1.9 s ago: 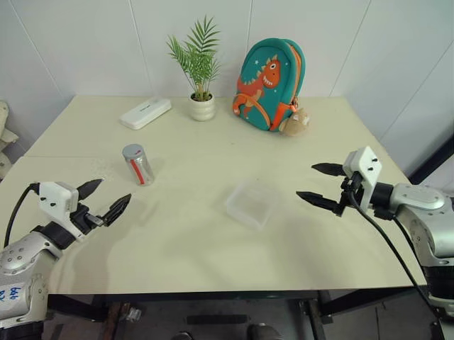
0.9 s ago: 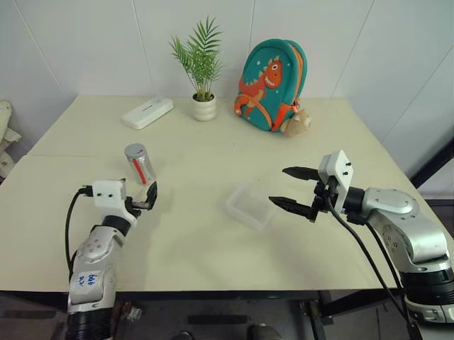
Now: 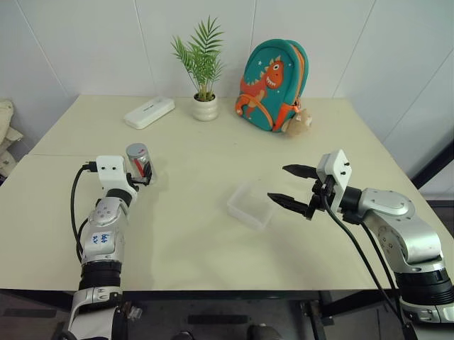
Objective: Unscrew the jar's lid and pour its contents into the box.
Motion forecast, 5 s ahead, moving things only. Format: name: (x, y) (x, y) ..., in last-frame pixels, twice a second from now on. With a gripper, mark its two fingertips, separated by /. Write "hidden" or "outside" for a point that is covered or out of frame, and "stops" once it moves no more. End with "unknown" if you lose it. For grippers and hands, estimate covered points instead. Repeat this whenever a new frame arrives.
silver jar with red stripe: (143, 166) (145, 165) (146, 164) (154, 163) (185, 169) (209, 184) (216, 189) (217, 189) (210, 191) (212, 197) (212, 197)
round gray jar lid: (137, 150) (140, 150) (141, 149) (149, 147) (181, 151) (207, 164) (215, 169) (215, 169) (209, 171) (211, 178) (211, 180)
left gripper: (121, 161)/(150, 161) (126, 157)/(154, 157) (131, 154)/(158, 155) (141, 153)/(162, 154) (174, 156)/(196, 163) (205, 169)/(219, 182) (214, 173)/(225, 189) (214, 173)/(225, 190) (210, 174)/(219, 195) (212, 178)/(221, 201) (212, 178)/(221, 202)
right gripper: (282, 167)/(267, 194) (283, 166)/(267, 192) (283, 164)/(268, 190) (277, 159)/(260, 185) (251, 143)/(230, 168) (232, 144)/(205, 164) (223, 150)/(195, 170) (216, 155)/(195, 172) (205, 158)/(191, 178) (204, 165)/(195, 188) (194, 164)/(183, 195)

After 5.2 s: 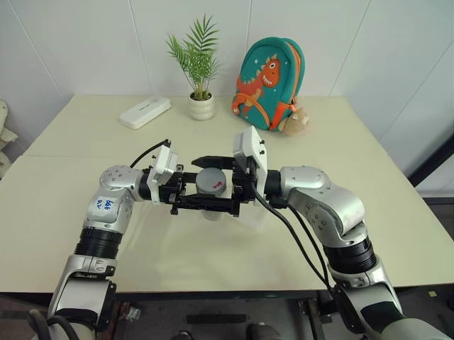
right gripper: (191, 163)/(179, 198) (182, 155)/(173, 195) (188, 154)/(179, 190) (193, 157)/(184, 193) (200, 156)/(192, 192) (208, 156)/(200, 192) (197, 157)/(188, 193) (191, 159)/(181, 193) (201, 161)/(191, 195) (210, 164)/(202, 196) (221, 168)/(213, 202)

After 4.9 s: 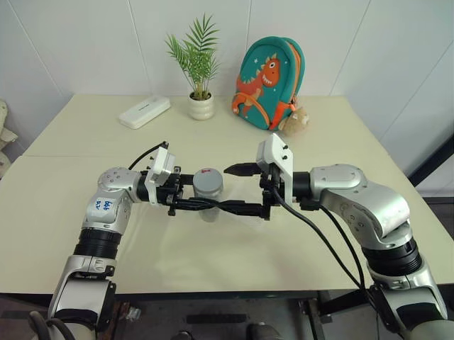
right gripper: (223, 171)/(216, 205) (211, 155)/(200, 190) (191, 155)/(179, 188) (194, 155)/(182, 188) (199, 156)/(187, 188) (206, 157)/(194, 190) (212, 160)/(200, 192) (217, 161)/(206, 193) (220, 159)/(208, 192) (221, 154)/(208, 187) (216, 150)/(202, 183)

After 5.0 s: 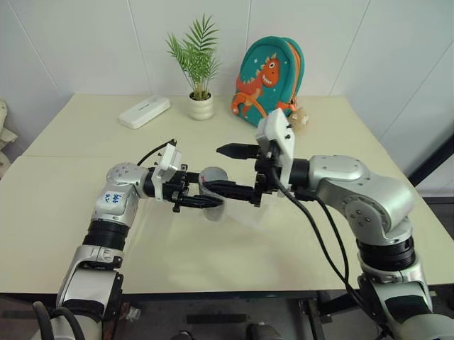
silver jar with red stripe: (214, 197) (214, 197) (214, 197) (214, 197) (214, 197) (214, 196) (208, 194) (199, 187) (197, 185) (203, 169) (237, 164)
round gray jar lid: (213, 179) (213, 179) (214, 179) (214, 179) (214, 179) (213, 178) (252, 148) (290, 171) (309, 212) (314, 213) (316, 213)
left gripper: (216, 179)/(224, 202) (216, 179)/(224, 202) (216, 179)/(223, 203) (216, 179)/(223, 202) (216, 179)/(223, 202) (216, 179)/(223, 202) (212, 177)/(219, 200) (203, 172)/(211, 192) (200, 171)/(209, 188) (206, 156)/(214, 174) (238, 164)/(250, 154)
right gripper: (216, 150)/(202, 183) (212, 153)/(198, 185) (208, 156)/(194, 187) (211, 160)/(199, 189) (211, 165)/(202, 190) (211, 166)/(202, 189) (249, 138)/(240, 157) (288, 165)/(277, 177) (307, 207)/(296, 214) (322, 182)/(301, 203) (331, 195)/(314, 220)

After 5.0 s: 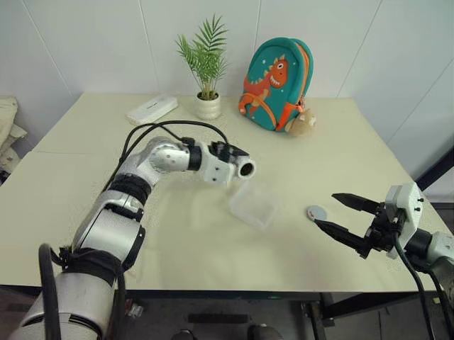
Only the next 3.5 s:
silver jar with red stripe: (237, 164) (268, 164) (270, 160) (233, 137) (214, 161) (210, 169) stops
left gripper: (238, 164)/(250, 154) (273, 166)/(281, 172) (275, 163)/(282, 169) (231, 138)/(239, 127) (207, 152)/(224, 156) (202, 160)/(221, 171) (188, 169)/(207, 186) (171, 176)/(186, 195)
right gripper: (331, 195)/(314, 220) (327, 193)/(307, 217) (322, 186)/(303, 210) (324, 181)/(306, 206) (316, 178)/(302, 203) (314, 178)/(300, 204) (316, 178)/(303, 204) (319, 178)/(307, 205)

